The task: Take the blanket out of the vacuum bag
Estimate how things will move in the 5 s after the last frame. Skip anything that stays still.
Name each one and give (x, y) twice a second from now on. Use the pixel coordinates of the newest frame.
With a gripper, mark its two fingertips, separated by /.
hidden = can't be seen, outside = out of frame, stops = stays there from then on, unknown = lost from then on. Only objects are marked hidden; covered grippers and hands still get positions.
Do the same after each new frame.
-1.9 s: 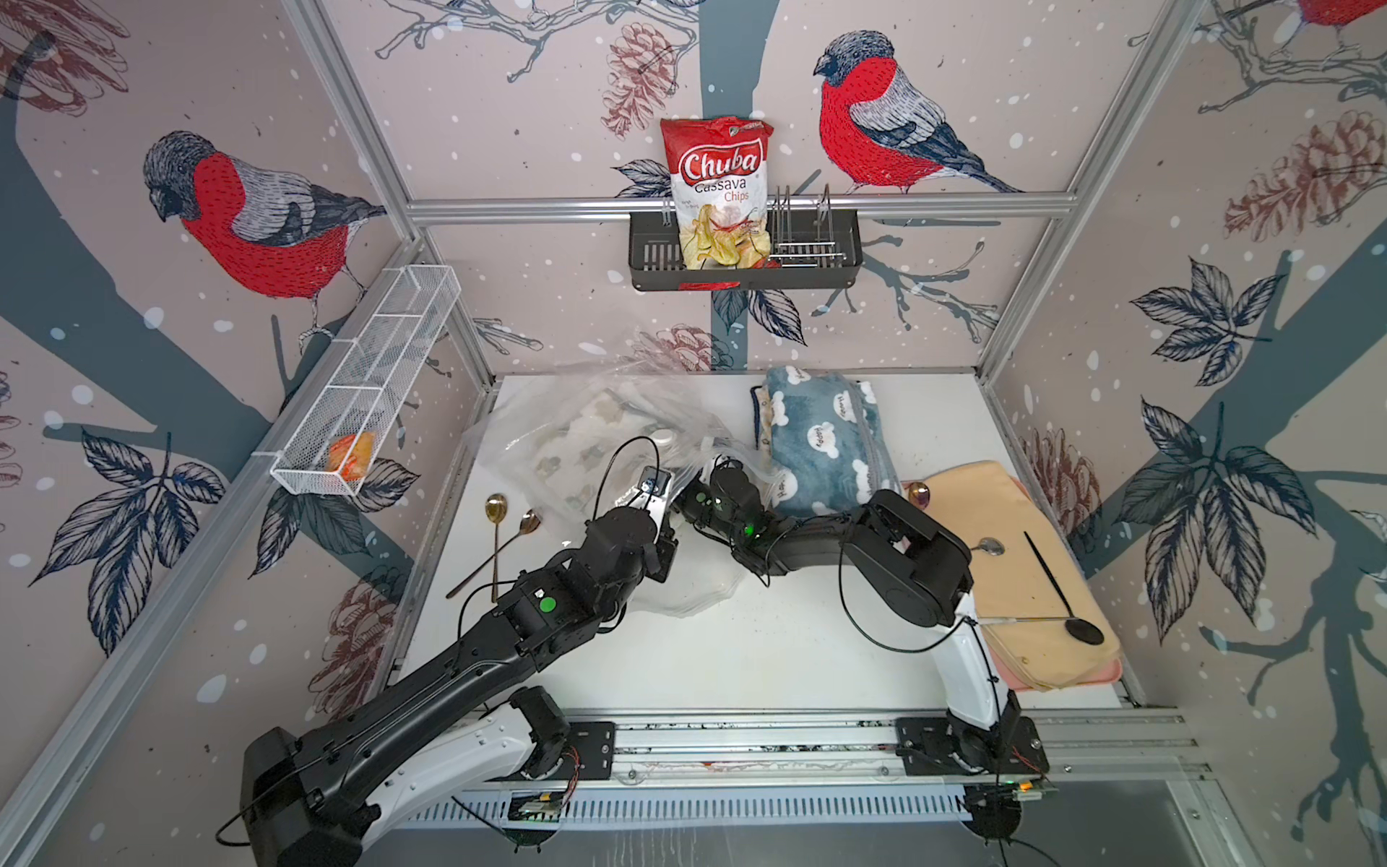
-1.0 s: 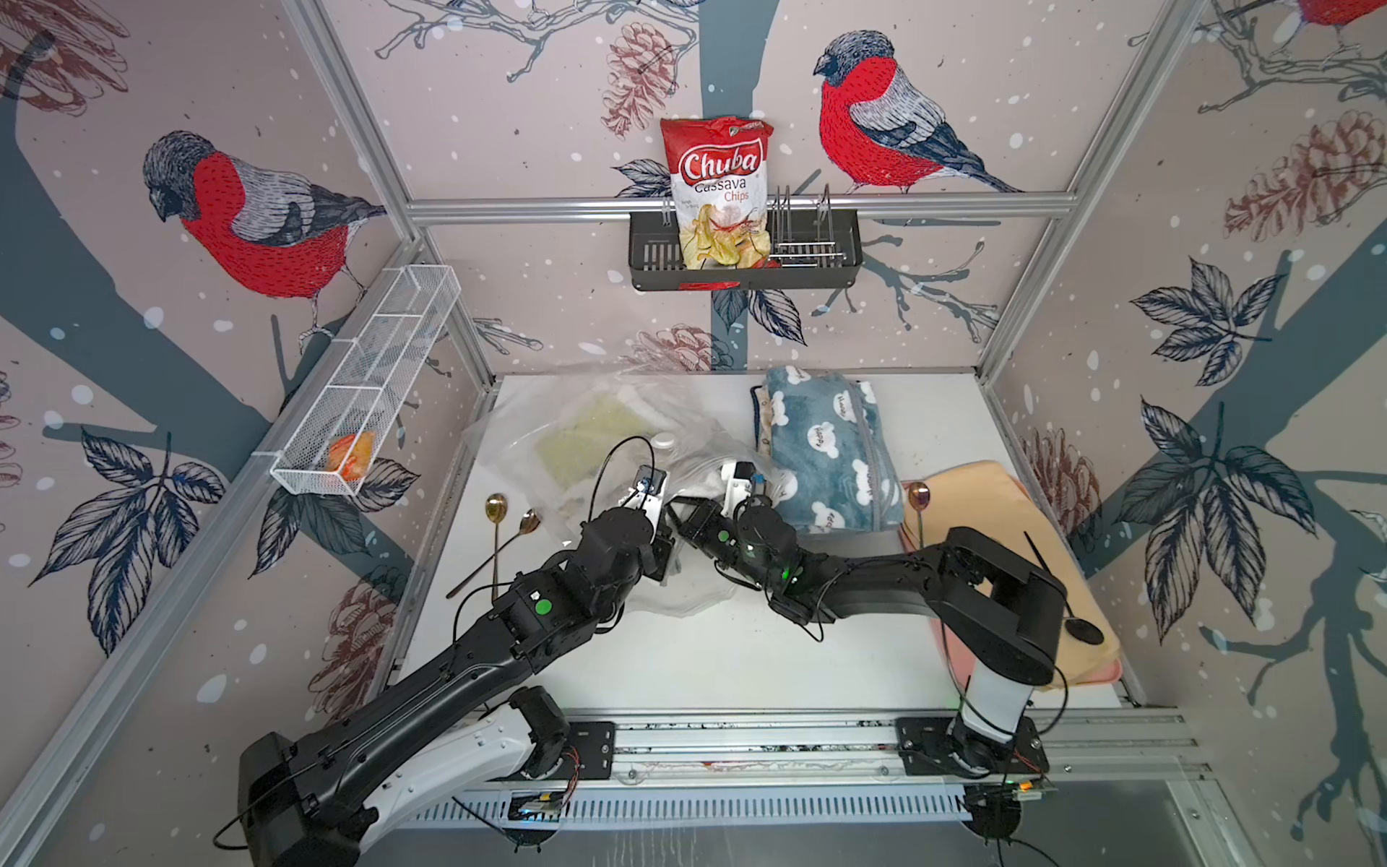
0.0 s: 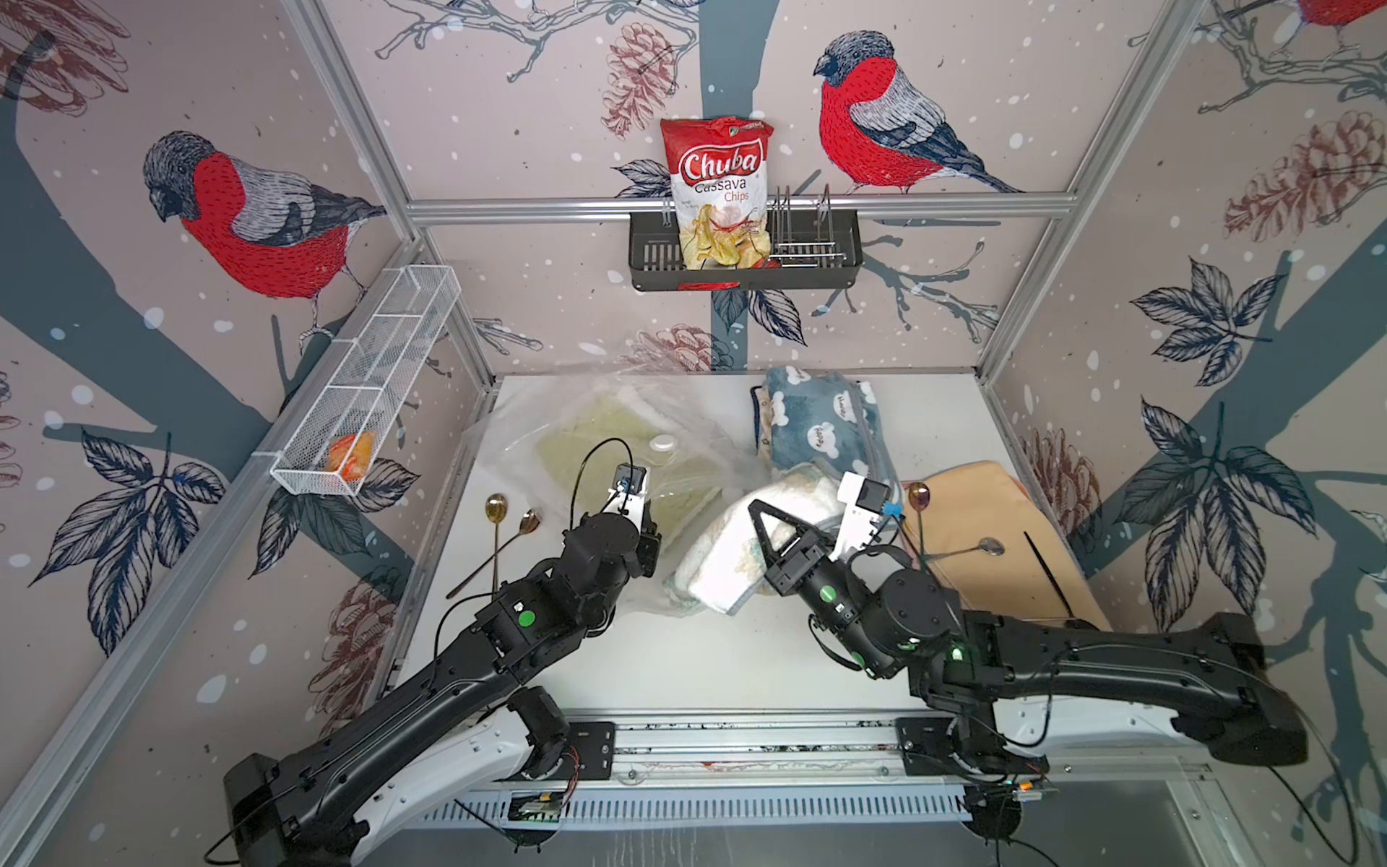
white patterned blanket: (759, 535) (800, 469) (842, 402) (868, 357) (830, 399) (819, 423) stops
robot's left gripper: (637, 501)/(648, 505) (635, 501)/(646, 504) (637, 502)/(648, 505) (633, 500)/(644, 504) (637, 502)/(648, 505) (634, 500)/(645, 503) (631, 499)/(644, 502) (631, 498)/(647, 503) (639, 501)/(670, 514) (664, 514)/(691, 529) (661, 515)/(681, 525)
robot's right gripper: (754, 502)/(755, 503) (880, 400)/(881, 401) (939, 364)/(939, 366) (897, 276)/(897, 277) (829, 416)/(829, 417) (836, 410)/(837, 411) (876, 440)/(888, 463) (852, 473)/(873, 486) (822, 442)/(852, 449) (776, 469)/(812, 464) (805, 468)/(831, 465)

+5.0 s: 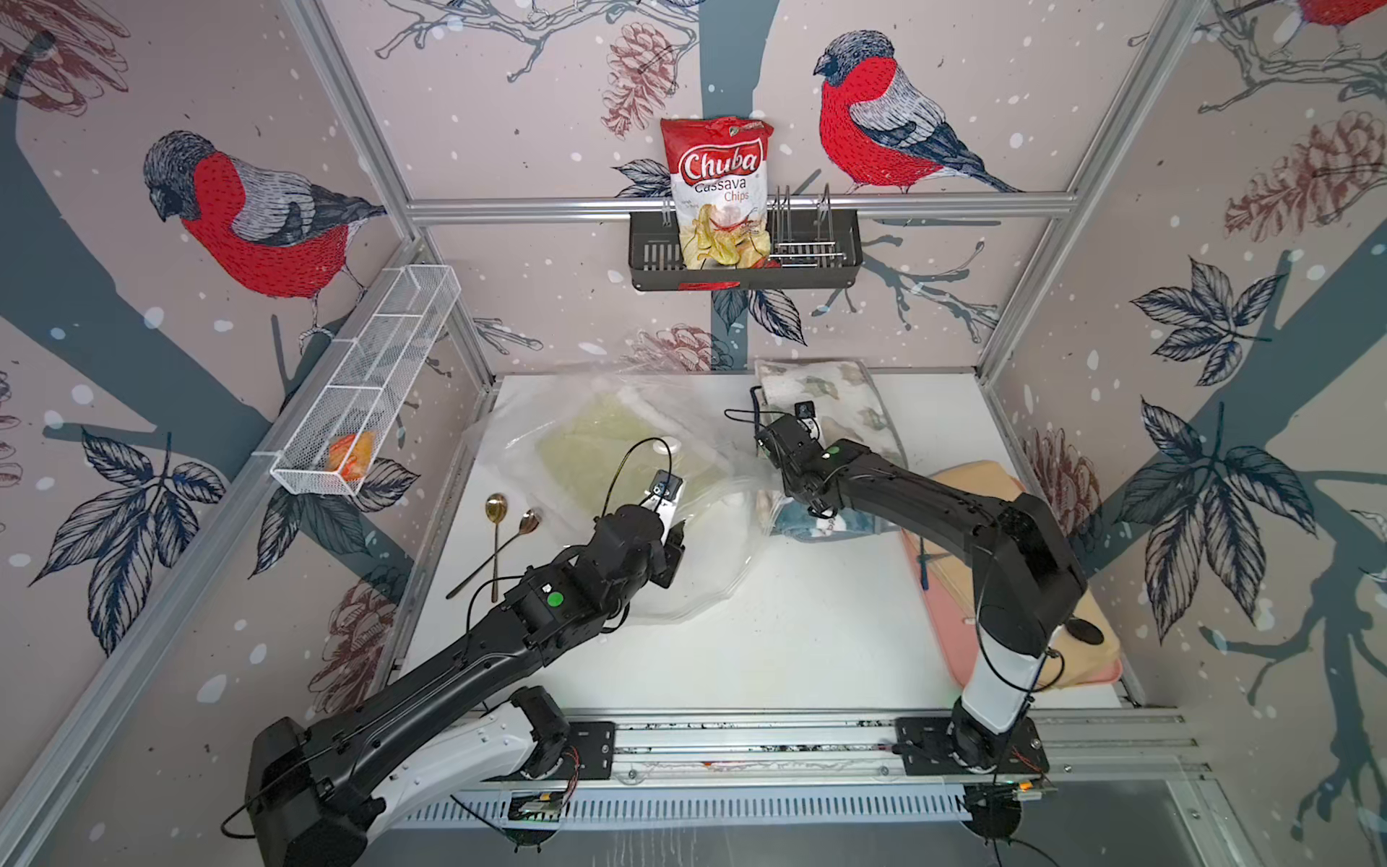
robot's left gripper: (661, 515)/(681, 525) (660, 515)/(680, 525) (660, 515)/(680, 525) (657, 514)/(683, 527) (661, 515)/(679, 524) (663, 516)/(665, 517) (640, 504)/(642, 504) (633, 500)/(635, 501) (626, 498)/(628, 498) (626, 498)/(628, 498) (619, 496)/(642, 501)
robot's right gripper: (805, 468)/(831, 465) (826, 446)/(827, 446) (801, 444)/(802, 444) (777, 467)/(799, 464) (877, 452)/(907, 468) (874, 476)/(885, 482) (887, 469)/(888, 469) (860, 462)/(889, 474) (762, 463)/(806, 460) (813, 475)/(814, 475) (777, 497)/(806, 492)

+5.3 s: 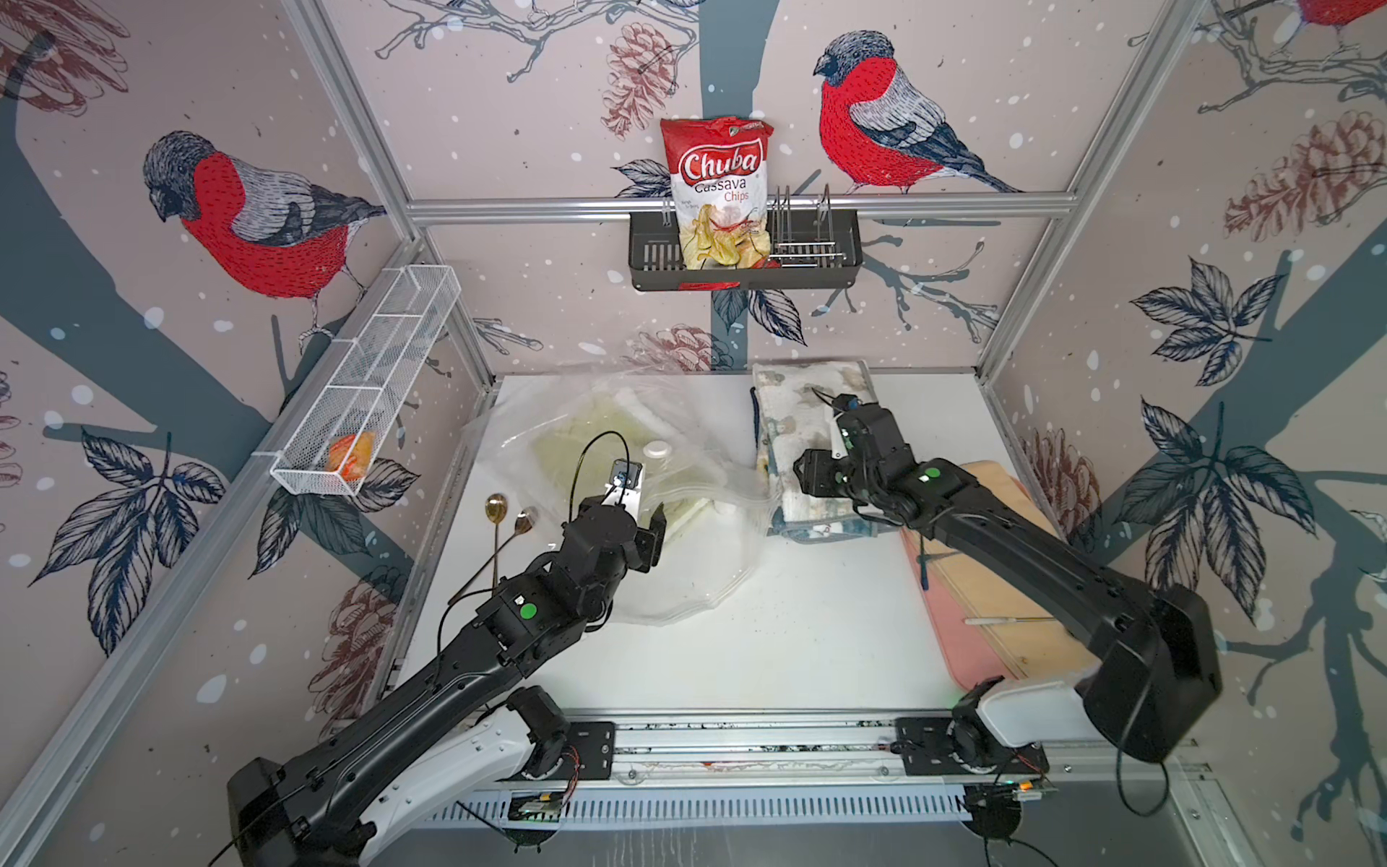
robot's left gripper: (616, 495)/(659, 507) (631, 500)/(673, 515) (649, 508)/(651, 508) (647, 503)/(648, 504) (654, 506)/(655, 507) stops
robot's right gripper: (793, 468)/(823, 469) (805, 463)/(822, 467) (755, 492)/(768, 491) (707, 546)/(717, 547) (685, 543)/(703, 555) (682, 522)/(698, 540) (670, 583)/(693, 591) (671, 538)/(692, 547) (678, 515)/(700, 531) (670, 509)/(689, 528) (681, 517)/(682, 517)

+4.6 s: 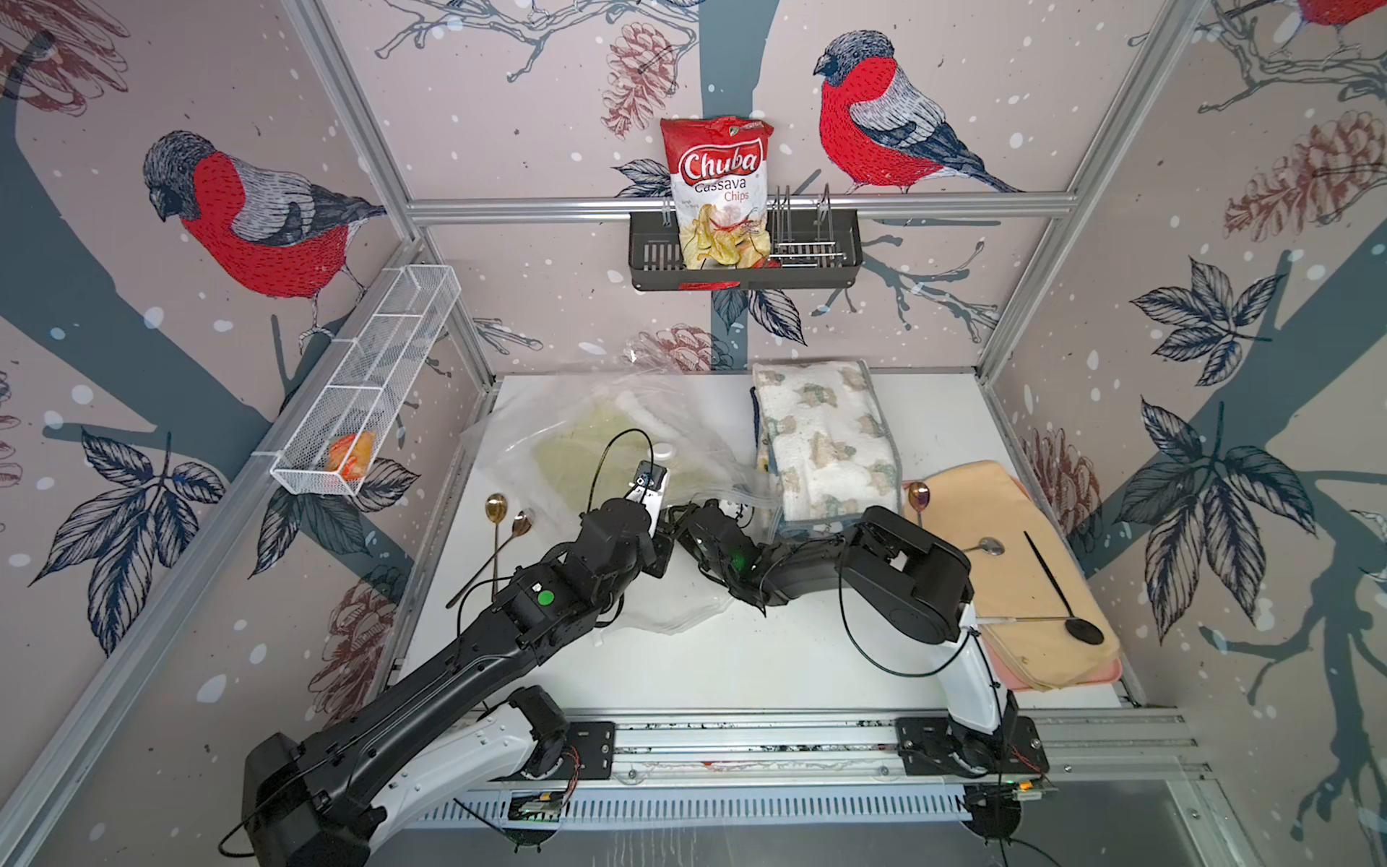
yellow-green fleece blanket: (626, 473) (631, 483) (637, 500) (639, 507) (639, 509) (643, 517) (648, 528) (658, 541) (682, 553) (713, 538) (785, 481)
robot's right gripper: (671, 509)/(687, 526) (680, 517)/(681, 518) (676, 550)/(689, 560) (681, 546)/(701, 566) (679, 541)/(687, 551) (687, 547)/(688, 549) (684, 540)/(685, 541) (686, 537)/(687, 537) (696, 529)/(697, 530) (710, 496)/(711, 496) (759, 433)/(760, 434)

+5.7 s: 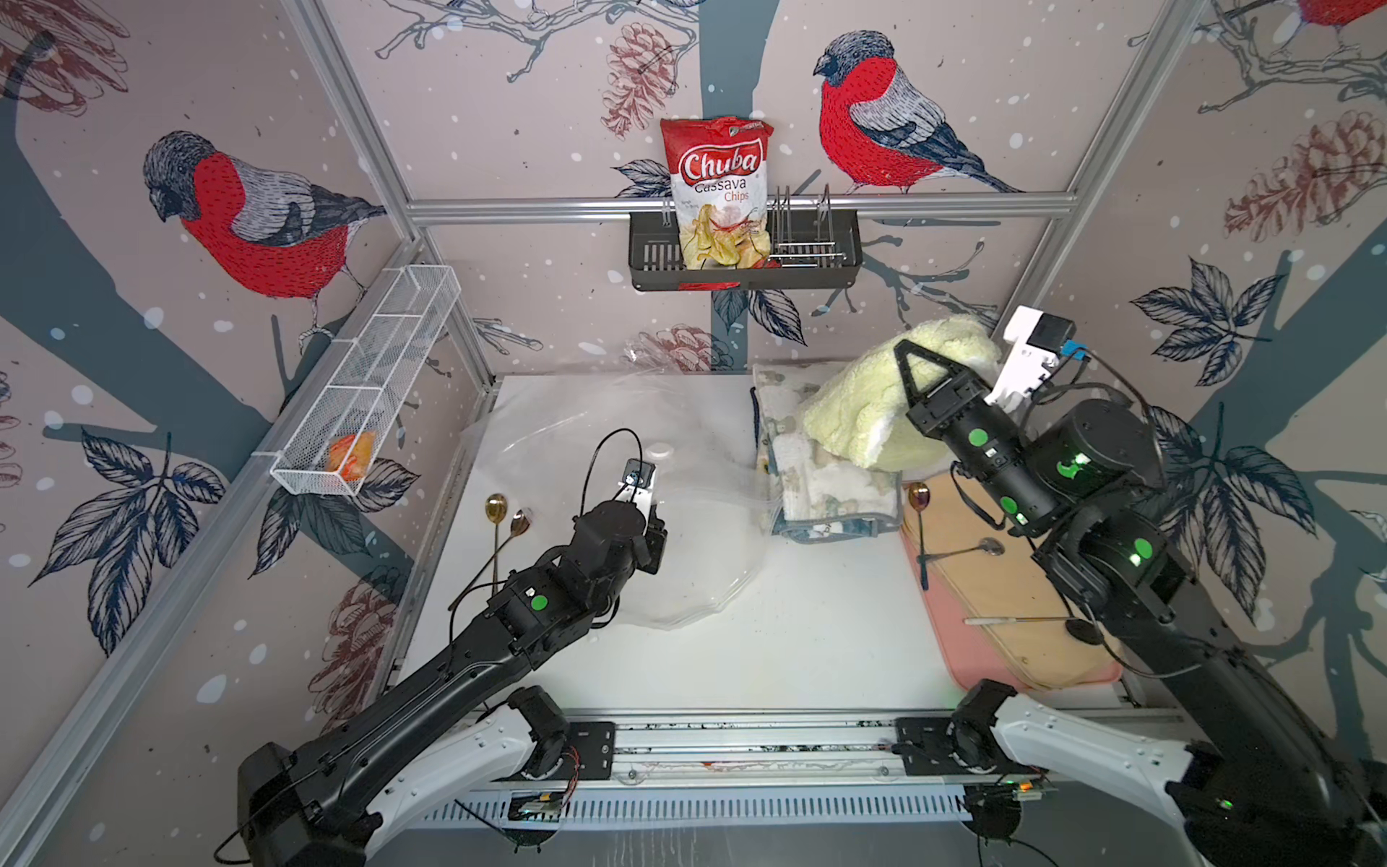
yellow-green fleece blanket: (893, 394) (890, 396) (876, 344) (844, 409) (847, 414) (854, 429) (856, 429) (856, 429) (858, 428) (853, 427) (841, 431)
robot's right gripper: (899, 343)/(900, 344) (902, 341)/(903, 342) (895, 252)/(896, 253) (876, 415)/(876, 416) (872, 412)/(874, 415) (887, 479)/(905, 503) (887, 490)/(904, 502) (813, 469)/(841, 468) (835, 480)/(848, 480) (836, 455)/(837, 455) (798, 462)/(799, 461)

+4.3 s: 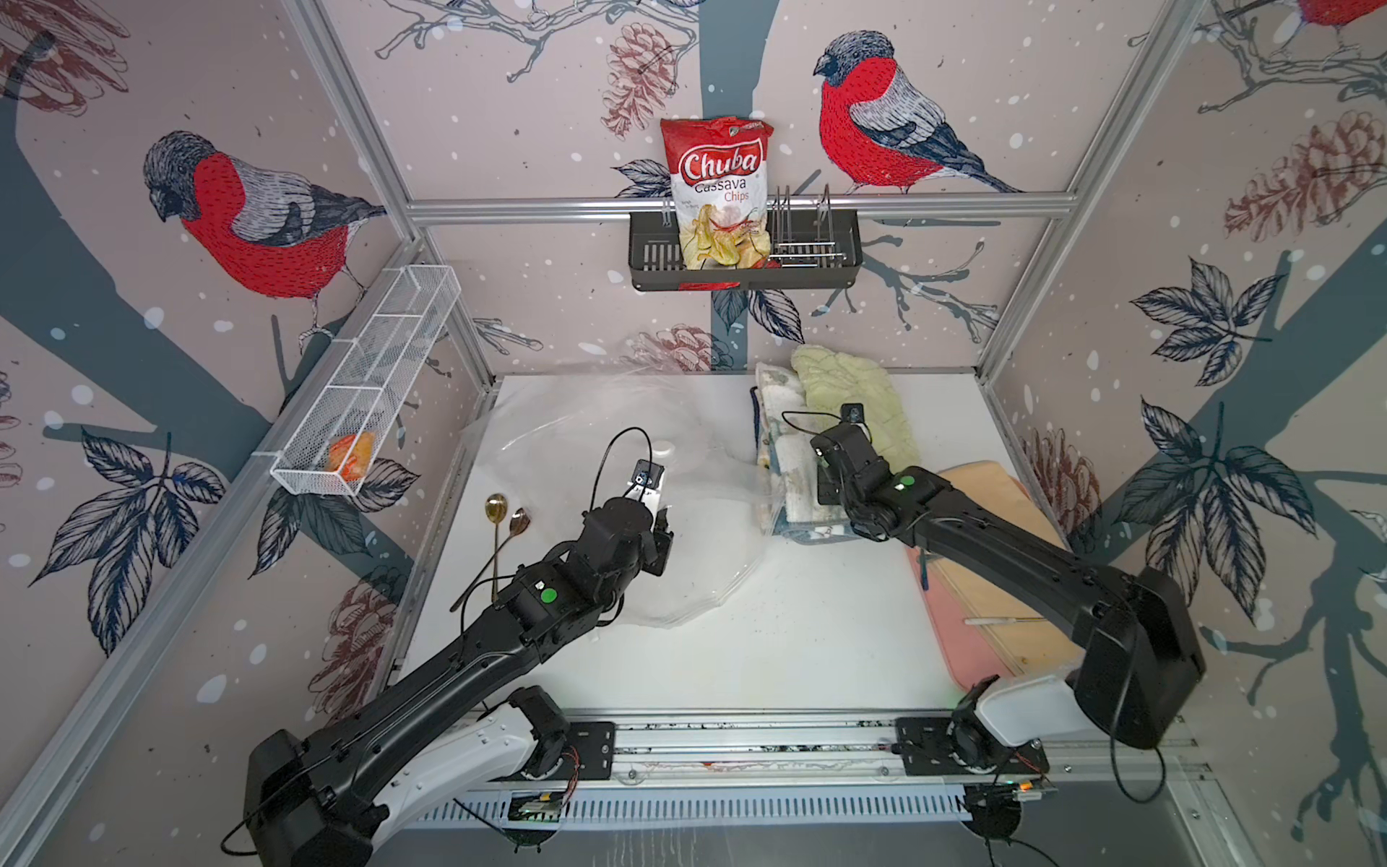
yellow-green fleece blanket: (858, 427) (843, 427) (836, 438) stops
robot's left gripper: (650, 506)/(664, 511) (650, 507)/(664, 512) (650, 506)/(664, 511) (650, 506)/(664, 512) (651, 508)/(666, 514) (652, 508)/(667, 514) (652, 508)/(667, 514) (640, 503)/(673, 515) (662, 499)/(664, 500) (624, 489)/(625, 488) (625, 484)/(626, 483)
robot's right gripper: (841, 468)/(843, 468) (807, 445)/(808, 445) (788, 490)/(795, 488) (793, 404)/(829, 403) (771, 369)/(804, 369) (789, 365)/(791, 365) (769, 365)/(779, 365) (771, 348)/(804, 350) (815, 433)/(826, 435) (822, 442)/(834, 444) (897, 441)/(926, 456)

